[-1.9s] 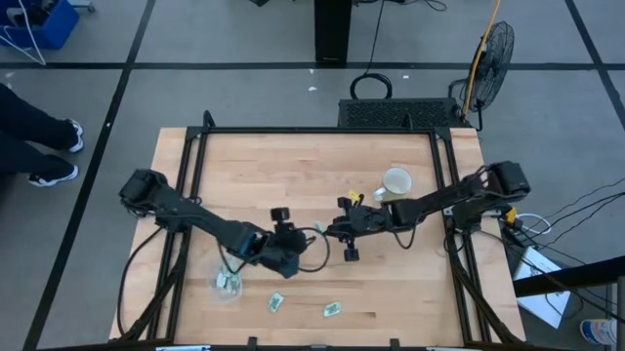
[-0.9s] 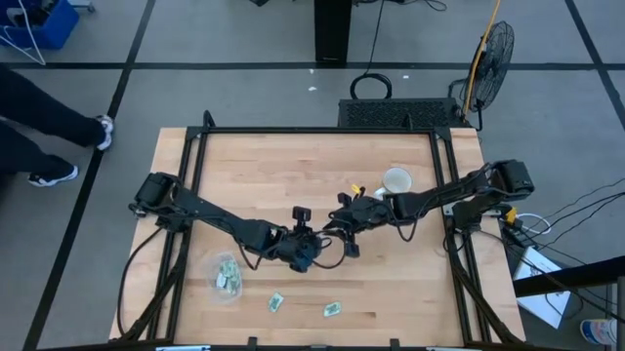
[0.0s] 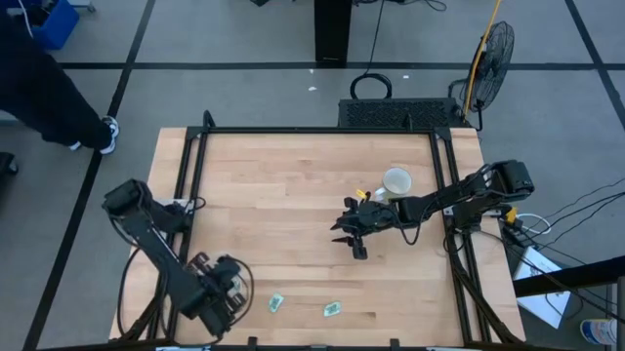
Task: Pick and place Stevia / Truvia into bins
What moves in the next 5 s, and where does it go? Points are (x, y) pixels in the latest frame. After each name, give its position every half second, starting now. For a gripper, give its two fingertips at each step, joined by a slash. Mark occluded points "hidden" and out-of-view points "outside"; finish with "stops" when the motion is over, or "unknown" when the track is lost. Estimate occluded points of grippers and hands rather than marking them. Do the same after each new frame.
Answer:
green sweetener packet: (332, 309) (332, 309) (332, 309) (332, 309) (332, 306) (335, 295) hidden hidden hidden hidden hidden
robot's left gripper: (228, 277)/(228, 278) (219, 262)/(225, 267) (259, 244)/(264, 250) (288, 231)/(291, 238) (289, 227)/(292, 234) (294, 231)/(297, 238) (318, 230)/(318, 238) (319, 218)/(319, 230) (320, 210)/(320, 219) (320, 213)/(320, 216) (316, 216)/(316, 217)
robot's right gripper: (331, 240)/(330, 230) (333, 249)/(331, 239) (343, 287)/(338, 275) (340, 308)/(335, 297) (335, 306)/(333, 300) (334, 278)/(334, 278) (331, 238)/(331, 237) (326, 219)/(326, 219) stops

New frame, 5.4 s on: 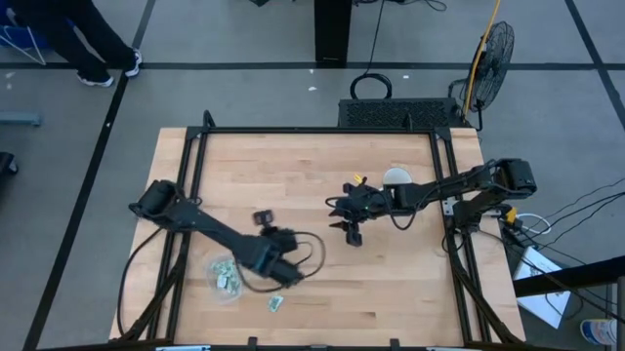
green sweetener packet: (275, 302) (275, 302) (275, 302) (275, 302) hidden hidden hidden hidden hidden (228, 288) (227, 287)
robot's left gripper: (280, 229)/(281, 230) (219, 275)/(220, 276) (229, 297)/(232, 301) (251, 263)/(254, 267) (282, 281)/(284, 289) (278, 292)/(281, 302) (275, 289)/(278, 299) (275, 294)/(275, 295) (250, 280)/(250, 280) (219, 288)/(219, 288) (221, 279)/(224, 284)
robot's right gripper: (329, 225)/(329, 216) (334, 227)/(334, 219) (332, 227)/(332, 218) (333, 234)/(332, 225) (333, 242)/(331, 233) stops

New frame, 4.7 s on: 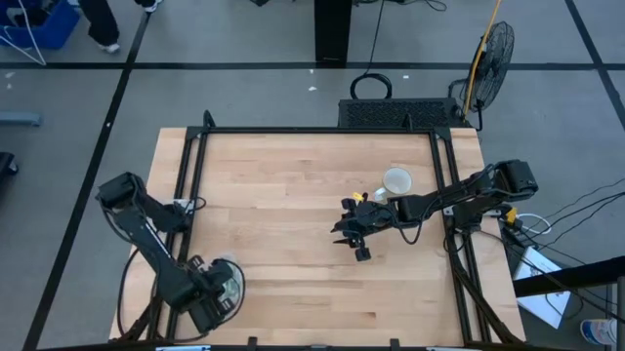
robot's left gripper: (219, 285)/(220, 287) (221, 272)/(226, 278) (238, 227)/(242, 233) (218, 178)/(222, 184) (231, 195)/(234, 201) (235, 203)/(237, 208) stops
robot's right gripper: (333, 242)/(331, 233) (333, 242)/(331, 233) (354, 228)/(352, 218) (397, 213)/(394, 202) (396, 220)/(393, 211) (407, 218)/(404, 209) (396, 219)/(394, 212) stops

